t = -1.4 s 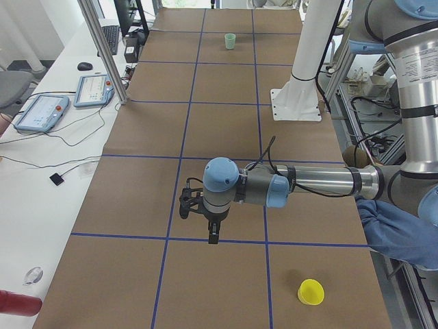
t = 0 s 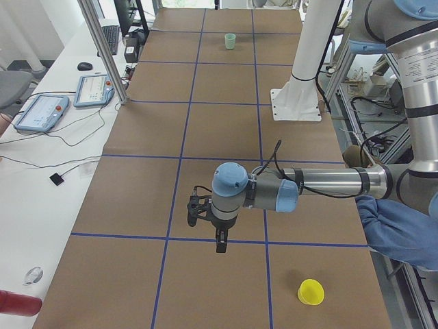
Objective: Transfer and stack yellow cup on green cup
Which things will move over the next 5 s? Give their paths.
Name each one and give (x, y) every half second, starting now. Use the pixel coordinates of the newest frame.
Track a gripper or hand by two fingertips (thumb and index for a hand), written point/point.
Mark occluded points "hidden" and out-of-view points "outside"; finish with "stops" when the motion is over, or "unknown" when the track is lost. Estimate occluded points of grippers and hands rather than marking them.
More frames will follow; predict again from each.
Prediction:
robot's left gripper: (220, 248)/(221, 223) (220, 247)/(221, 222) (220, 245)/(221, 220) (221, 242)/(221, 217) (222, 233)/(216, 211) (229, 234)/(216, 216) (241, 246)/(221, 234) (261, 263)/(237, 260) (287, 271)/(262, 276) (311, 270)/(290, 281) (315, 272)/(295, 284)

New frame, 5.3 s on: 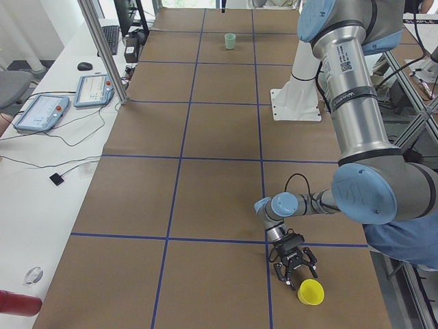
yellow cup: (311, 292) (310, 293) (310, 295) (306, 302) (291, 304) (237, 277) (193, 208) (163, 142) (172, 92) (180, 83) (188, 74)
robot's left gripper: (316, 278)/(296, 290) (317, 288)/(297, 300) (319, 297)/(302, 307) (327, 309)/(310, 318) (301, 318)/(281, 318) (239, 289)/(223, 280) (187, 234)/(179, 222) (158, 151)/(159, 139) (171, 100)/(178, 92) (178, 96)/(186, 89) (186, 86)/(194, 80)
robot's right gripper: (223, 14)/(223, 10) (223, 14)/(223, 10) (223, 14)/(223, 10) (223, 14)/(223, 10) (221, 13)/(221, 9) (217, 12)/(217, 7) (217, 13)/(216, 9) (216, 16)/(215, 11) (215, 16)/(214, 13) (212, 15)/(211, 12) (205, 18)/(203, 16)

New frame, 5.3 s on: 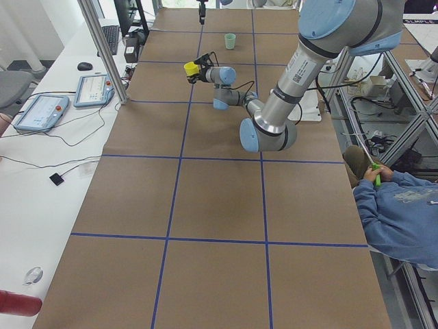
yellow cup: (192, 69) (200, 71) (208, 72) (214, 74) (219, 77) (222, 74) (222, 68) (222, 67) (222, 66) (221, 65) (218, 69)
robot's left gripper: (189, 77)/(197, 72) (196, 71)/(205, 67) (202, 76)/(212, 72) (211, 78)/(222, 73) (216, 76)/(225, 72) (217, 72)/(226, 69) (218, 66)/(227, 62) (218, 65)/(227, 61) (218, 63)/(227, 59) stops
robot's right gripper: (202, 26)/(201, 24) (206, 45)/(204, 43) (211, 53)/(209, 51) (214, 55)/(212, 53) (215, 57)/(213, 55) (216, 59)/(214, 57) (218, 61)/(215, 59) (219, 60)/(217, 58) (221, 61)/(218, 58) (222, 62)/(220, 60) (222, 61)/(222, 60)

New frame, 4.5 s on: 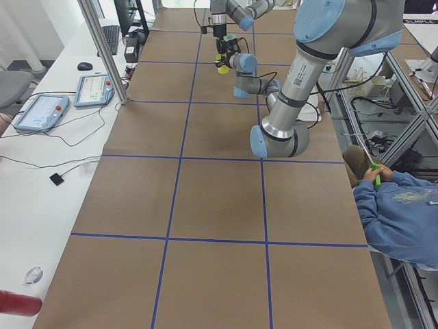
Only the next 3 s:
yellow cup: (222, 64) (218, 68) (214, 73) (211, 75) (211, 73) stops
hand on the left: (381, 169)/(374, 167) (381, 169)/(374, 167) (381, 169)/(374, 167) (380, 168)/(375, 166) (380, 166)/(379, 166) (379, 163)/(382, 165) (378, 161)/(385, 164)
hand on the right: (378, 167)/(374, 165) (378, 167)/(374, 165) (378, 167)/(374, 165) (379, 167)/(376, 165) (384, 168)/(383, 164) (389, 169)/(390, 164) (393, 169)/(395, 163)
robot's left gripper: (218, 61)/(227, 58) (216, 62)/(226, 58) (213, 61)/(226, 56) (214, 64)/(228, 58) (211, 66)/(225, 61) (204, 83)/(216, 74) (180, 109)/(190, 98)
robot's right gripper: (222, 62)/(220, 60) (222, 61)/(222, 61) (218, 51)/(218, 50) (208, 34)/(208, 34) (207, 32)/(207, 32) (206, 30)/(207, 29) (204, 22)/(206, 18)

